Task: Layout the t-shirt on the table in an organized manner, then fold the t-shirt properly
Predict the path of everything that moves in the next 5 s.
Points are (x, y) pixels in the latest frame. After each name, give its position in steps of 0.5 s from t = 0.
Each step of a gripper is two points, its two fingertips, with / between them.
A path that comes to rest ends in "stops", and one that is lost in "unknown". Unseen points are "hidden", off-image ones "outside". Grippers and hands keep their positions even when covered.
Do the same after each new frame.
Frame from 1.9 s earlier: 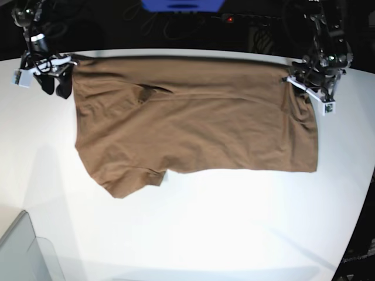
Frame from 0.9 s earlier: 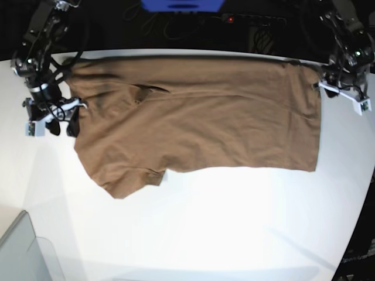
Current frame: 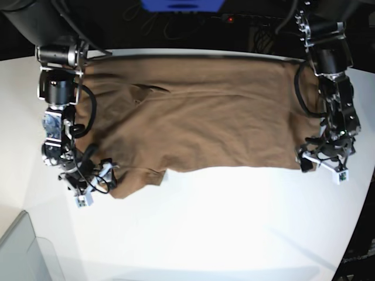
brown t-shirt: (191, 118) (191, 118) (191, 118) (190, 118) (189, 115) (188, 113) (186, 110) (185, 103) (183, 101) stops
robot's left gripper: (329, 161)/(302, 169) (326, 169)/(301, 178) (306, 169)/(289, 172) (299, 173)/(298, 173) (301, 195)/(299, 195) (311, 174)/(309, 175) (314, 151)/(313, 151) (312, 124)/(310, 124) (309, 117)/(308, 118) (322, 121)/(305, 123) (330, 120)/(310, 125)
robot's right gripper: (114, 185)/(96, 188) (113, 184)/(107, 184) (111, 182)/(110, 182) (103, 184)/(102, 184) (82, 185)/(81, 185) (76, 165)/(75, 165) (73, 133)/(73, 133) (76, 112)/(75, 112) (87, 104)/(86, 104) (95, 101)/(79, 103) (95, 101)/(79, 103)

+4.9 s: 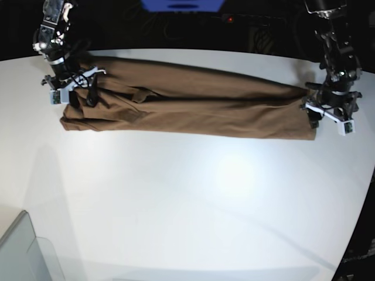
brown t-shirt: (182, 101) (183, 101) (184, 102) (186, 104) (182, 105) (170, 109) (159, 111) (156, 111) stops
robot's left gripper: (332, 121)/(312, 125) (318, 122)/(298, 125) (315, 122)/(295, 126) (307, 125)/(304, 126) (304, 155)/(301, 156) (212, 135)/(208, 135) (174, 140)/(171, 138) (162, 139)/(157, 136) (179, 151)/(160, 141) (189, 137)/(172, 127) (161, 131)/(146, 116)
robot's right gripper: (95, 101)/(79, 103) (99, 102)/(83, 104) (100, 104)/(84, 106) (101, 106)/(85, 109) (102, 108)/(86, 109) (108, 108)/(92, 111) stops

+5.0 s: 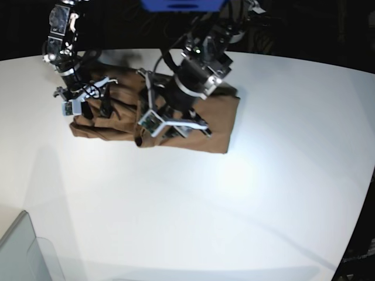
brown t-shirt: (155, 111) (154, 109) (152, 108) (152, 108) (165, 107) (177, 106) (187, 111) (195, 115) (199, 115) (203, 115) (199, 117)
robot's left gripper: (161, 131)/(146, 116) (253, 138)/(227, 131) (240, 126)/(219, 122) (232, 124)/(224, 122) (251, 111)/(242, 110) (253, 107)/(245, 106) (253, 106)/(244, 105) (244, 111)/(235, 110) (244, 110)/(235, 109) (247, 108)/(239, 107) (276, 105)/(268, 106)
robot's right gripper: (110, 109)/(94, 111) (110, 109)/(94, 111) (104, 113)/(85, 116) (97, 99)/(78, 99) (114, 101)/(96, 101) (117, 103)/(114, 104) (139, 116)/(136, 118) (177, 123)/(174, 125) (206, 117)/(204, 119) (207, 111)/(205, 113) (199, 118)/(197, 119)

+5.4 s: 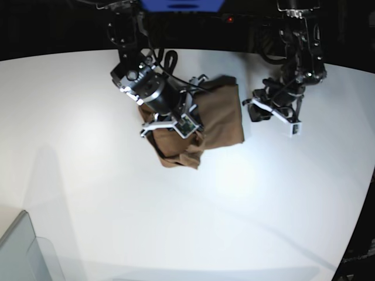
brown t-shirt: (195, 120) (204, 121) (206, 121) (206, 121) (206, 121) (206, 121) (206, 120) (208, 120) (209, 120) (213, 117) (218, 113)
robot's left gripper: (259, 117)/(252, 118) (250, 122)/(243, 123) (257, 118)/(250, 118) (272, 104)/(265, 104) (290, 101)/(284, 102) (289, 101)/(282, 102) (297, 97)/(290, 98) (312, 99)/(306, 101) (325, 95)/(319, 97) (332, 87)/(325, 90) (333, 84)/(327, 86)
robot's right gripper: (199, 127)/(197, 128) (237, 118)/(235, 120) (236, 119)/(235, 121) (241, 116)/(231, 131) (229, 136)/(213, 153) (185, 133)/(180, 137) (230, 84)/(228, 88) (218, 108)/(215, 111) (240, 84)/(238, 87) (238, 124)/(236, 127) (239, 119)/(237, 123)

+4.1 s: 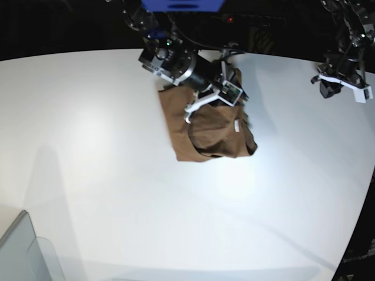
brown t-shirt: (209, 120) (214, 116) (220, 112) (224, 109) (224, 109) (224, 111) (224, 117) (223, 123) (214, 138) (193, 139) (178, 140)
robot's left gripper: (329, 93)/(323, 95) (331, 84)/(325, 87) (333, 84)/(326, 87) (313, 90)/(307, 93) (278, 92)/(251, 97) (259, 92)/(231, 98) (243, 98)/(239, 100) (245, 111)/(242, 112) (236, 146)/(234, 144) (203, 156)/(202, 153) (184, 159)/(184, 156)
robot's right gripper: (244, 96)/(241, 100) (234, 131)/(231, 135) (249, 113)/(247, 117) (249, 138)/(247, 141) (206, 133)/(203, 136) (187, 123)/(184, 126) (187, 120)/(183, 122) (162, 122)/(158, 124) (124, 118)/(120, 120) (106, 113)/(103, 114) (105, 101)/(101, 103)

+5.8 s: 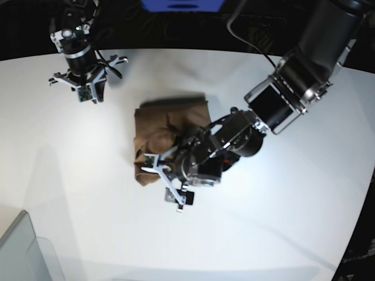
robot's left gripper: (173, 183)/(179, 155) (196, 238)/(192, 208) (346, 168)/(322, 160) (360, 112)/(335, 105) (359, 100)/(334, 93) (357, 101)/(332, 93) (339, 98)/(329, 96) (338, 57)/(338, 57) (300, 17)/(300, 17) (255, 14)/(255, 14) (260, 22)/(260, 22)
robot's right gripper: (101, 98)/(97, 99) (101, 100)/(97, 101) (133, 134)/(129, 135) (159, 167)/(155, 169) (153, 175)/(150, 177) (150, 181)/(147, 183) (103, 157)/(100, 159) (29, 83)/(26, 82) (55, 30)/(53, 29) (95, 23)/(94, 21) (95, 9)/(93, 9)

